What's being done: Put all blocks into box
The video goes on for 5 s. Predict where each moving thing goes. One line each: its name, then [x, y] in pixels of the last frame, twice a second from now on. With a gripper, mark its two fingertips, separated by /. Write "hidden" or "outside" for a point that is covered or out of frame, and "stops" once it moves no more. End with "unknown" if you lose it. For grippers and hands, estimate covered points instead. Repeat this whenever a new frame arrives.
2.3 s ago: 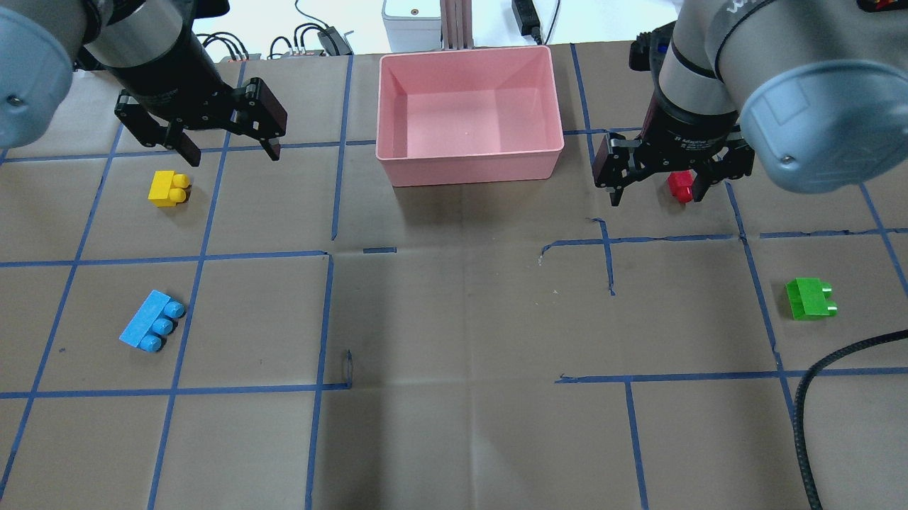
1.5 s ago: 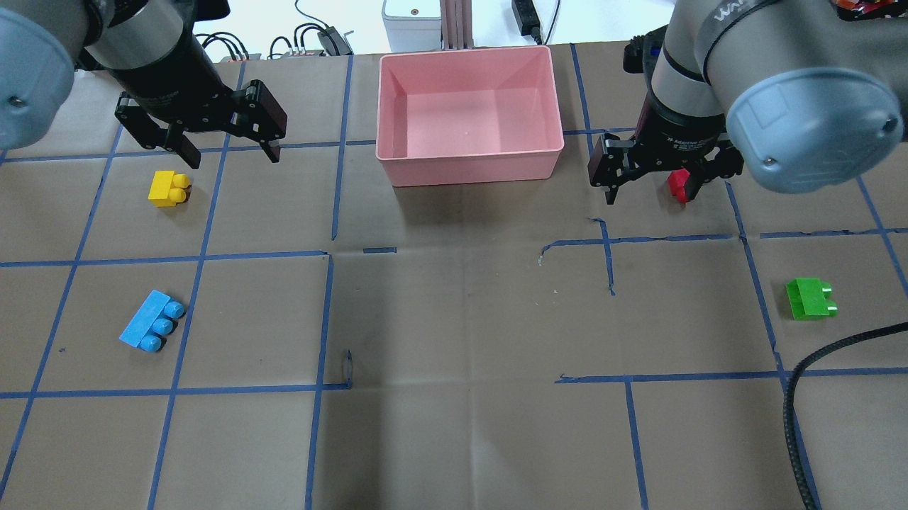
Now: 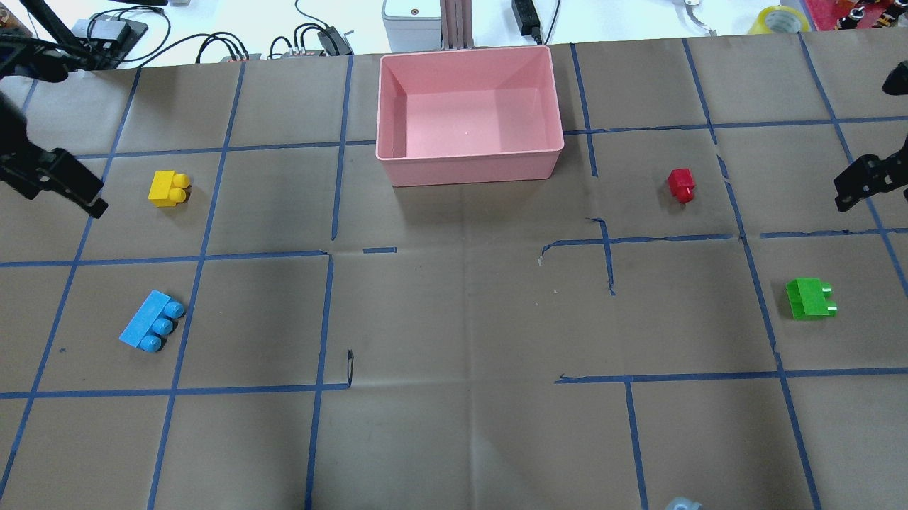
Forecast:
green block: [812, 299] [812, 299] [812, 299] [812, 299] [812, 299] [812, 299] [813, 299] [825, 266] [790, 175] [634, 109] [529, 81]
blue block: [152, 322] [152, 322] [152, 322] [152, 322] [152, 322] [152, 322] [152, 322] [152, 322] [151, 321] [142, 312] [112, 286]
robot's left gripper: [13, 217]/[69, 237] [2, 243]/[49, 268] [63, 260]/[107, 282] [108, 274]/[150, 293] [134, 281]/[174, 299] [151, 296]/[189, 313] [150, 302]/[188, 320] [148, 312]/[184, 328] [155, 315]/[181, 327] [147, 308]/[173, 319] [100, 264]/[129, 275]
robot's right gripper: [834, 221]/[897, 216] [797, 260]/[856, 256] [798, 283]/[854, 284] [793, 284]/[847, 285] [783, 294]/[837, 295] [785, 298]/[834, 299] [794, 299]/[830, 300] [830, 259]/[869, 258] [781, 174]/[820, 166] [610, 108]/[643, 102] [478, 74]/[508, 72]

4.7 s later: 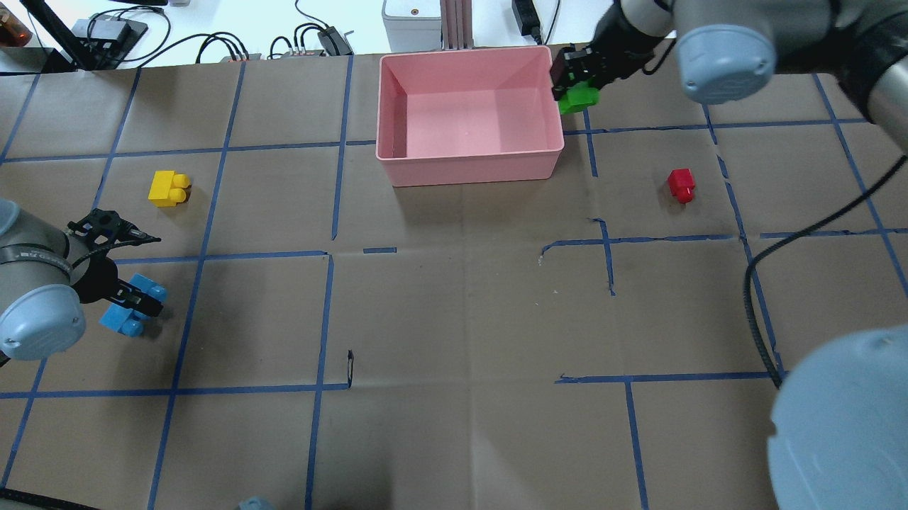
green block: [577, 93] [505, 75] [448, 111] [437, 121] [425, 131] stops
blue block: [133, 306] [101, 276] [78, 200] [201, 138] [324, 77] [395, 77] [421, 100] [454, 133] [492, 137] stops
red block: [681, 186] [681, 186] [681, 186] [681, 186] [681, 186] [681, 186] [681, 186] [681, 186] [681, 185] [686, 164] [696, 105]
robot's left gripper: [135, 298]/[162, 310] [86, 241]/[116, 250] [95, 164]/[130, 167] [184, 89]/[221, 87] [314, 57]/[350, 52] [390, 79]/[423, 73] [407, 102]/[438, 97] [406, 98]/[453, 90] [367, 58]/[422, 48] [227, 45]/[284, 39] [108, 73]/[161, 73]
robot's right gripper: [554, 95]/[587, 90] [452, 68]/[481, 66] [431, 66]/[475, 63] [511, 73]/[556, 62] [656, 112]/[708, 99] [679, 147]/[729, 137] [666, 177]/[714, 169] [664, 187]/[707, 182] [674, 187]/[692, 185] [688, 156]/[706, 154] [696, 96]/[717, 94]

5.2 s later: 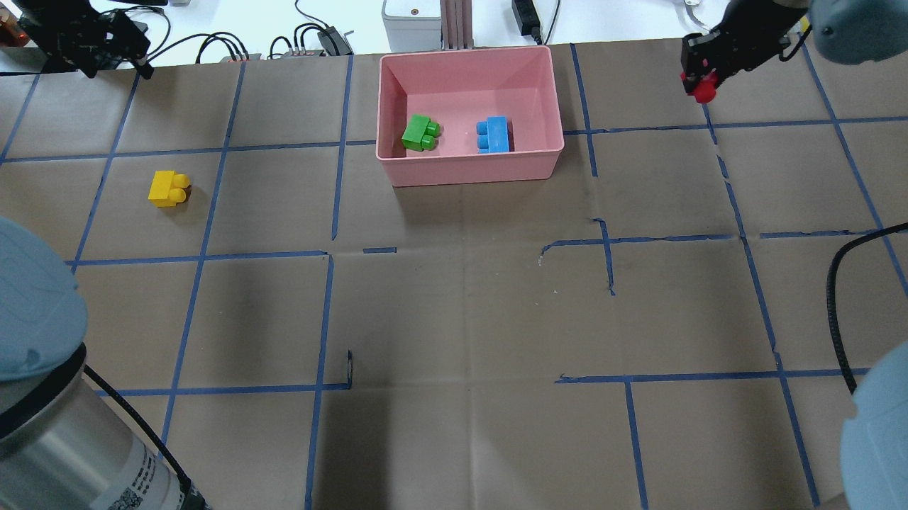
red block: [699, 85] [535, 62] [476, 59] [457, 103] [457, 140] [457, 154] stops
yellow block: [169, 188] [169, 188] [169, 188] [169, 188] [166, 187] [161, 184] [154, 180] [159, 152] [211, 95] [324, 87] [433, 111]
robot's left gripper: [95, 86]/[145, 87] [122, 130]/[164, 132] [149, 166]/[189, 168] [155, 182]/[194, 183] [158, 184]/[191, 185] [166, 184]/[185, 184] [172, 181]/[175, 181] [164, 150]/[168, 150] [239, 85]/[244, 85] [378, 86]/[383, 85] [444, 105]/[449, 104]
robot's right gripper: [671, 80]/[691, 79] [530, 62]/[547, 61] [456, 62]/[471, 57] [443, 64]/[471, 54] [441, 70]/[480, 55] [476, 69]/[518, 56] [587, 66]/[640, 50] [626, 105]/[697, 95] [640, 198]/[712, 187] [625, 212]/[698, 201] [614, 215]/[687, 203]

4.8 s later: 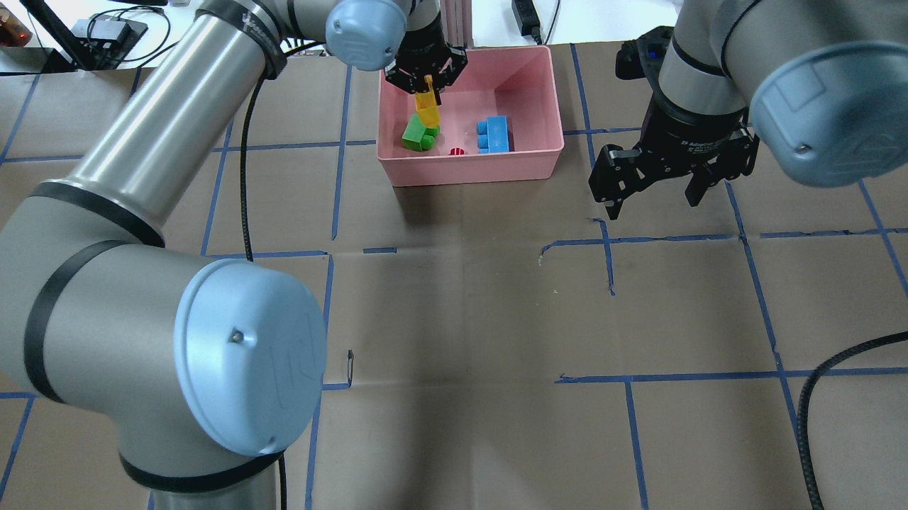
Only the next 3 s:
yellow block: [427, 105] [445, 123] [452, 109] stops
robot's left gripper: [434, 102]/[438, 101] [440, 105]/[460, 100] [395, 77]/[446, 65] [282, 59]/[341, 55] [208, 104]/[274, 104] [210, 155]/[278, 155] [211, 168]/[279, 168]

